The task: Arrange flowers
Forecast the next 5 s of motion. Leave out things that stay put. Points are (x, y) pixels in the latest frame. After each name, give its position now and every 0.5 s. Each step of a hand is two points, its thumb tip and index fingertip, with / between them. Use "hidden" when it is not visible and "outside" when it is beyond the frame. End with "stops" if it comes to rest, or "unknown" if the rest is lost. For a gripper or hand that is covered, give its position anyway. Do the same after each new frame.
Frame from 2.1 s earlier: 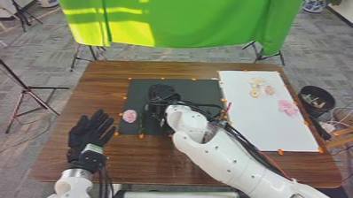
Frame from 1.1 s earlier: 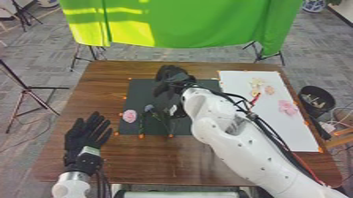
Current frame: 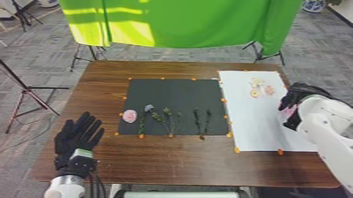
pink lily: (287, 107) (286, 108) (259, 108) (192, 99) (175, 108) (166, 116) stops
left hand: (70, 121)/(87, 113) (70, 122)/(87, 114) (70, 123)/(87, 116) (72, 125)/(89, 117) (76, 123)/(93, 116) (77, 122)/(93, 116) (76, 123)/(92, 116) stops
right hand: (289, 108)/(280, 108) (287, 114)/(279, 116) (261, 112)/(251, 112) (197, 103)/(184, 100) (178, 109)/(168, 106) (168, 111)/(158, 108) (186, 109)/(175, 106) (216, 105)/(207, 105) (247, 102)/(240, 103) (258, 102)/(252, 103) (238, 98)/(231, 98)

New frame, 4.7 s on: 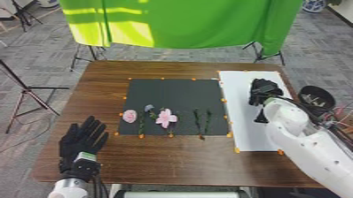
peach flower: hidden (269, 90) (269, 90) (269, 90) (269, 90) (269, 90) (269, 90) (269, 91) (269, 99) (253, 104) (217, 104)
left hand: (74, 124)/(92, 117) (73, 123)/(90, 115) (76, 119)/(93, 112) (76, 120)/(93, 114) (75, 121)/(92, 114) (74, 120)/(91, 113) (70, 118)/(88, 111) (72, 119)/(89, 111) (75, 121)/(92, 114) stops
right hand: (258, 103)/(251, 103) (224, 95)/(218, 95) (179, 109)/(173, 109) (179, 110)/(173, 110) (179, 111)/(171, 109) (206, 102)/(192, 101) (252, 93)/(239, 94) (272, 93)/(263, 95) (272, 99)/(263, 101) (256, 101)/(247, 102) (220, 101)/(211, 103)

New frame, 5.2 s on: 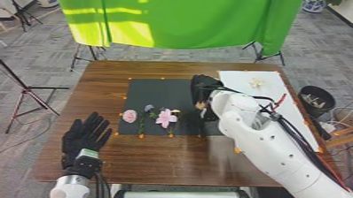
white lily: (257, 83) (257, 83) (257, 83) (257, 84) (258, 88) (258, 91) (248, 101) (227, 116) (218, 121) (214, 121) (212, 120)
left hand: (78, 120)/(95, 113) (76, 120)/(93, 113) (76, 120)/(93, 113) (77, 119)/(94, 112) (78, 118)/(95, 110) (80, 116)/(97, 109) (80, 116)/(97, 109) (82, 117)/(99, 110) (82, 118)/(98, 111) (80, 117)/(97, 110) (67, 108)/(83, 100)
right hand: (203, 102)/(195, 103) (205, 104)/(197, 105) (213, 99)/(201, 95) (227, 89)/(212, 80) (241, 90)/(228, 85) (255, 91)/(244, 89) (253, 100)/(242, 99) (234, 115)/(222, 114) (218, 115)/(216, 107) (218, 98)/(223, 85) (237, 67)/(238, 69)

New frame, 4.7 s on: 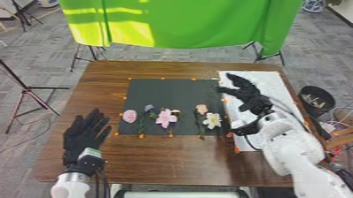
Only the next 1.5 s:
left hand: (79, 116)/(96, 109) (59, 103)/(74, 94) (55, 97)/(71, 87) (56, 90)/(73, 81)
right hand: (220, 90)/(227, 75) (248, 52)/(245, 64) (256, 57)/(251, 69) (284, 69)/(264, 74)

